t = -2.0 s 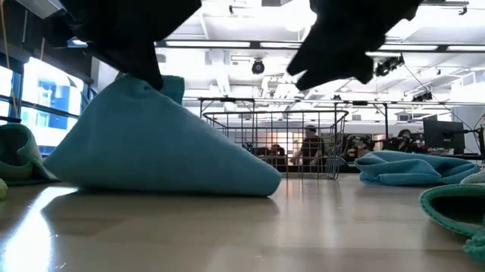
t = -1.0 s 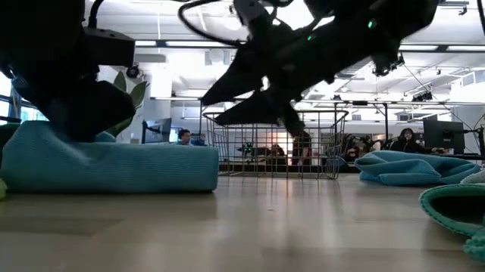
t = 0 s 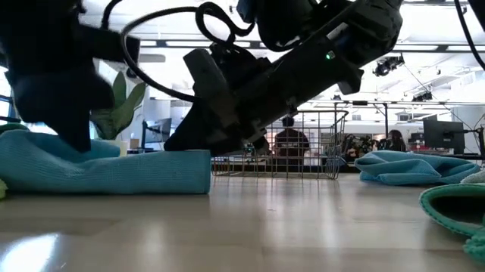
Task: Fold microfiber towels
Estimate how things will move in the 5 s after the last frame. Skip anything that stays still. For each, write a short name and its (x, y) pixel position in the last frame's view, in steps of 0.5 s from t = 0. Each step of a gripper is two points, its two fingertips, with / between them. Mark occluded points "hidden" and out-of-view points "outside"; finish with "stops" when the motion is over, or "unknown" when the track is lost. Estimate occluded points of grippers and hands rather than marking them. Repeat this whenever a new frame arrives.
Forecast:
blue microfiber towel: (92, 166) (130, 169) (167, 171) (206, 174) (206, 175) (206, 176) (207, 177) (213, 179) (218, 180) (221, 181) (209, 181)
robot's left gripper: (87, 143)/(90, 148) (84, 75)/(82, 71) (89, 26)/(85, 13) (89, 18)/(83, 2) (126, 76)/(123, 62) (161, 118)/(158, 110) (142, 166)/(138, 163) (139, 187)/(134, 185) (148, 180)/(144, 176) (145, 198)/(141, 196) (146, 195)/(141, 191)
robot's right gripper: (167, 149)/(182, 157) (177, 164)/(191, 167) (215, 191)/(225, 189) (304, 140)/(310, 142) (330, 78)/(344, 96) (326, 85)/(353, 113) (276, 122)/(307, 153) (275, 138)/(321, 179) (298, 168)/(341, 198) (282, 177)/(320, 207) (305, 195)/(307, 197)

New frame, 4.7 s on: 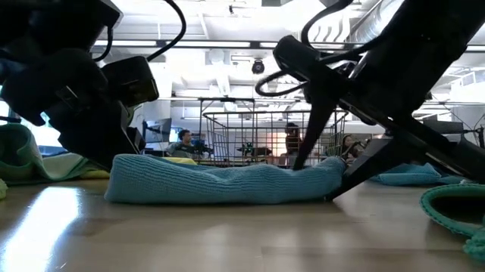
blue microfiber towel: (223, 181) (200, 180) (179, 173) (167, 157) (159, 148) (148, 144) (141, 136) (142, 123) (163, 107) (216, 86) (264, 70)
robot's left gripper: (146, 200)/(141, 197) (145, 173)/(135, 164) (170, 71)/(152, 35) (200, 65)/(195, 50) (186, 91)/(182, 87) (172, 110)/(170, 109) (125, 142)/(116, 140) (102, 147)/(102, 147) (152, 77)/(152, 77) (222, 44)/(222, 44) (248, 52)/(248, 52)
robot's right gripper: (288, 183)/(315, 203) (306, 194)/(307, 194) (263, 147)/(263, 147) (223, 118)/(223, 118) (190, 100)/(190, 100) (181, 91)/(181, 91) (178, 88)/(178, 88) (172, 82)/(172, 83) (199, 48)/(199, 48) (241, 45)/(241, 45) (274, 57)/(274, 57)

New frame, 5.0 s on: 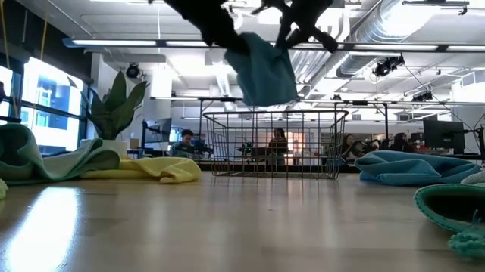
blue microfiber towel: (264, 70) (269, 96) (271, 116) (268, 124) (271, 138) (271, 140) (271, 142) (270, 144) (268, 145) (267, 146) (260, 148)
robot's left gripper: (248, 52)/(248, 52) (256, 96)/(256, 96) (251, 98)/(251, 98) (249, 104)/(249, 104) (252, 117)/(252, 118) (254, 113)/(254, 113) (252, 121)/(252, 121) (251, 125)/(251, 125) (255, 113)/(255, 113) (249, 123)/(249, 123) (247, 129)/(247, 130)
robot's right gripper: (274, 57)/(274, 57) (287, 82)/(287, 82) (287, 97)/(287, 97) (281, 107)/(281, 107) (287, 121)/(287, 121) (285, 122)/(285, 122) (287, 124)/(287, 124) (287, 125)/(287, 125) (284, 124)/(284, 124) (283, 134)/(283, 134) (278, 135)/(289, 138)

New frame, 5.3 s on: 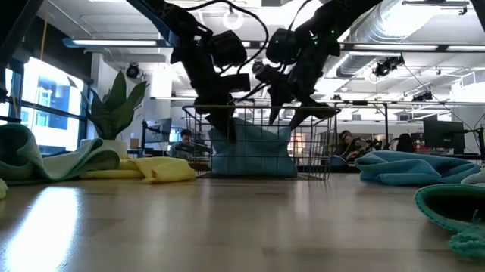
blue microfiber towel: (252, 150) (245, 158) (245, 158) (245, 158) (245, 158) (250, 159) (254, 160) (254, 160) (254, 160) (252, 160) (244, 160)
robot's left gripper: (235, 139)/(234, 140) (239, 109)/(236, 104) (254, 121)/(254, 119) (258, 124)/(259, 121) (217, 80)/(219, 73) (196, 26)/(198, 15) (185, 17)/(189, 8) (183, 20)/(187, 10) (176, 19)/(177, 10) (164, 11)/outside (163, 8)/outside
robot's right gripper: (271, 125)/(285, 134) (268, 109)/(282, 119) (276, 119)/(291, 126) (260, 107)/(273, 117) (255, 116)/(267, 125) (256, 147)/(265, 156) (279, 144)/(288, 151) (299, 78)/(309, 84) (311, 66)/(326, 79) (271, 130)/(291, 139) (262, 133)/(278, 139)

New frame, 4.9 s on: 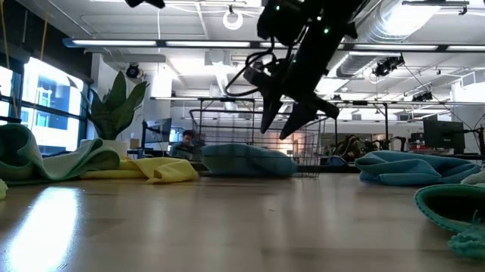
blue microfiber towel: (246, 160) (237, 158) (233, 161) stops
wire basket: (258, 143) (247, 141) (242, 144) stops
light green microfiber towel: (456, 214) (456, 214) (456, 214) (456, 214) (456, 214) (456, 214) (456, 214) (455, 213) (454, 212) (453, 212) (405, 183)
robot's left gripper: (162, 6)/outside (164, 11)/(163, 1) (162, 7)/outside (152, 5)/outside outside outside outside outside outside outside outside
robot's right gripper: (262, 132)/(279, 138) (247, 121)/(262, 129) (244, 109)/(259, 120) (341, 33)/(359, 60) outside outside outside outside outside outside (357, 96)/(357, 96)

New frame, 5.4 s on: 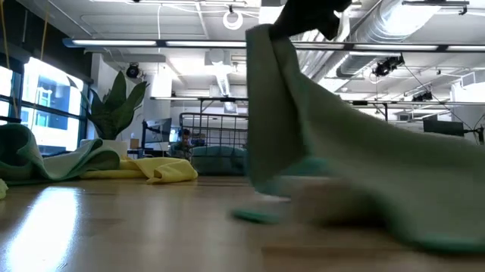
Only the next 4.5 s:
light green microfiber towel: (356, 155) (318, 135) (279, 115) (281, 106) (279, 102) (275, 99) (273, 97) (288, 97) (297, 104) (243, 119)
robot's left gripper: outside (235, 0)/outside (250, 31)/(259, 17) (249, 74)/(253, 69) (238, 87)/(241, 84) (225, 46)/(225, 46) outside outside outside (233, 20)/(233, 20)
robot's right gripper: (270, 37)/(270, 37) outside outside outside outside outside outside outside outside outside

